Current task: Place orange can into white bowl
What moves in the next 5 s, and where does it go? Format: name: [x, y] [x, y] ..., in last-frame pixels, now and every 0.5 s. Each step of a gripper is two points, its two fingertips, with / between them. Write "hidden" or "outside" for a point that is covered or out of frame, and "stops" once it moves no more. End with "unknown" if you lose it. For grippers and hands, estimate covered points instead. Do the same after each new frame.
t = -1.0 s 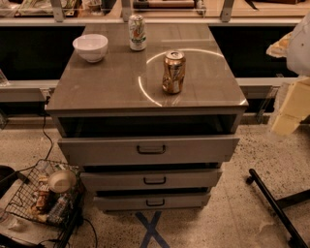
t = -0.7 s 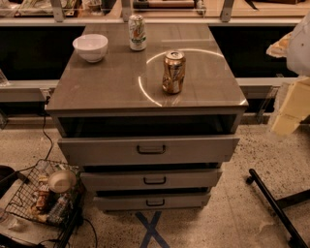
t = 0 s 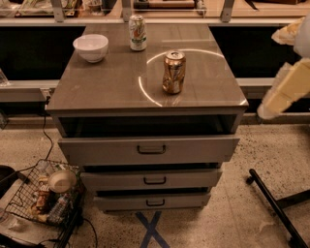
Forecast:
orange can: [174, 72] [174, 72] [174, 72] [174, 72] [174, 72] [174, 72] [174, 72] [174, 72] [174, 72] [171, 73] [168, 69]
robot gripper: [262, 114]/[273, 37] [250, 100]/[274, 29] [239, 86]/[275, 22] [225, 78]/[269, 21] [206, 84]/[246, 34] [189, 87]/[227, 44] [178, 87]/[214, 51] [171, 87]/[205, 52] [163, 86]/[195, 54] [159, 77]/[176, 58] [156, 70]/[167, 55]

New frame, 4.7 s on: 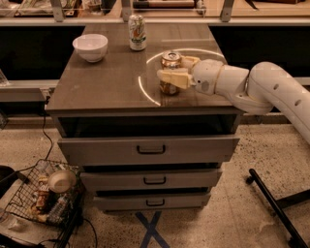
orange can: [170, 73] [166, 66] [162, 59] [148, 41] [122, 19] [103, 11] [93, 13] [90, 21] [89, 30] [89, 36] [88, 37]
robot gripper: [158, 74]/[170, 60] [154, 67]/[166, 53] [150, 60]/[162, 46] [137, 41]/[148, 28] [110, 16]/[122, 8] [91, 7]/[102, 1] [80, 10]/[91, 2] [77, 18]/[88, 10] [75, 27]/[86, 19] [76, 33]/[87, 24] [75, 33]/[86, 24]

